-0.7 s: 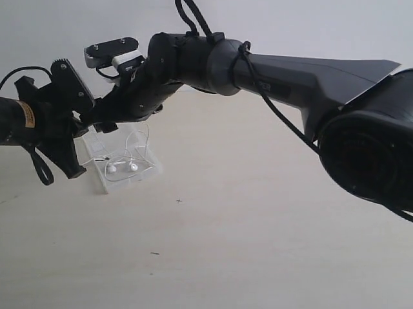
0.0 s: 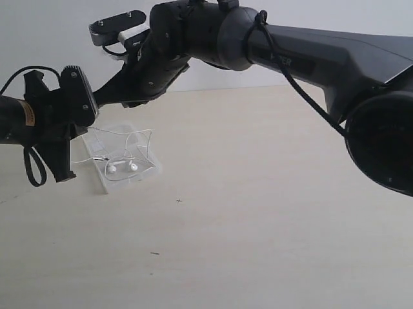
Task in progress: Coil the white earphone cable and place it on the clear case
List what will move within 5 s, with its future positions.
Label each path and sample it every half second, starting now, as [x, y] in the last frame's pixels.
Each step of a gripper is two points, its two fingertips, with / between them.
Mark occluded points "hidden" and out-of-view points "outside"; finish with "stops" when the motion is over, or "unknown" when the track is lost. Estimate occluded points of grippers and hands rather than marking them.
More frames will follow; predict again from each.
white earphone cable: [116, 156] [114, 157] [111, 159] [109, 160] stops
robot's left gripper: [82, 131]/[82, 132] [95, 121]/[95, 121] [78, 150]/[81, 162] [83, 141]/[87, 153] [79, 121]/[95, 146] [14, 50]/[19, 51] outside stops
robot's right gripper: [123, 101]/[137, 96] [143, 69]/[144, 69] [146, 32]/[148, 32] outside outside [203, 23]/[204, 23] [273, 57]/[274, 56] [277, 130]/[279, 129] [343, 165]/[344, 165] [382, 177]/[383, 177] [382, 179]/[383, 178]

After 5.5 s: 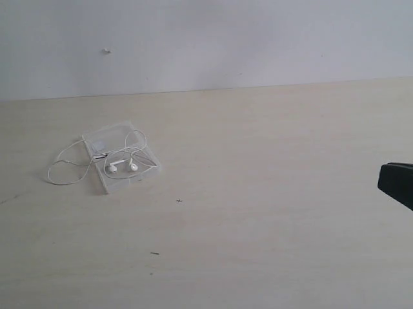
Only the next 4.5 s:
robot's right gripper: [382, 179]/[383, 178] [382, 179]/[383, 178] [382, 179]/[383, 178] [382, 179]/[383, 178] outside outside outside stops

